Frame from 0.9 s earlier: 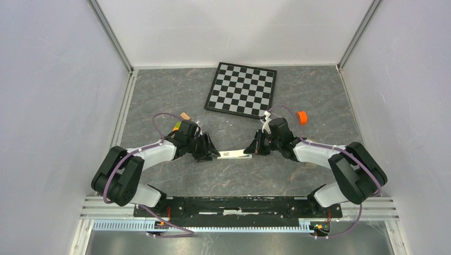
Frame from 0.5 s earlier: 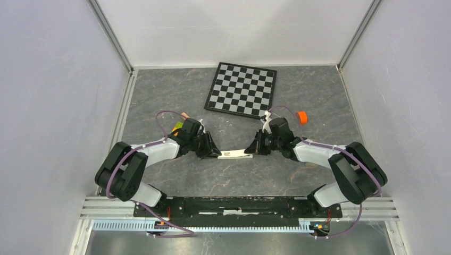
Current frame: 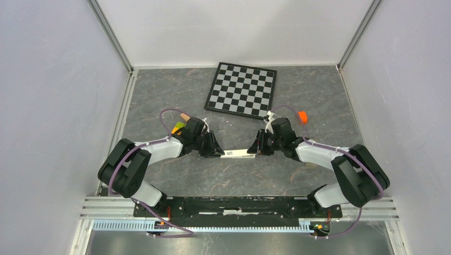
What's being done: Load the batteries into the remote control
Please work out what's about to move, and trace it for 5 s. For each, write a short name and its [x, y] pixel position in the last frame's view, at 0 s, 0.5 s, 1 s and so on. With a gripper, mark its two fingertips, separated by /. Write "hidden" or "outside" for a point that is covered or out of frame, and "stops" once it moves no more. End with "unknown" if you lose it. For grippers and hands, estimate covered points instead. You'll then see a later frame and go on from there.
white remote control: [237, 154] [238, 154] [239, 154] [239, 154] [239, 154] [239, 154] [239, 154] [239, 154] [239, 154] [244, 151] [277, 143]
robot's left gripper: [220, 155]/[223, 154] [221, 155]/[224, 153] [221, 154]/[224, 153] [222, 154]/[225, 153] [222, 154]/[225, 153] [222, 155]/[224, 154] [218, 154]/[223, 152] [195, 141]/[212, 136] [183, 137]/[202, 132] stops
robot's right gripper: [249, 151]/[252, 151] [253, 148]/[259, 149] [256, 152]/[259, 153] [256, 151]/[257, 151] [256, 153]/[256, 153] [253, 151]/[253, 151] [250, 152]/[260, 151] [234, 153]/[244, 139] [232, 158]/[237, 145] [236, 151]/[239, 146] [276, 141]/[281, 139]

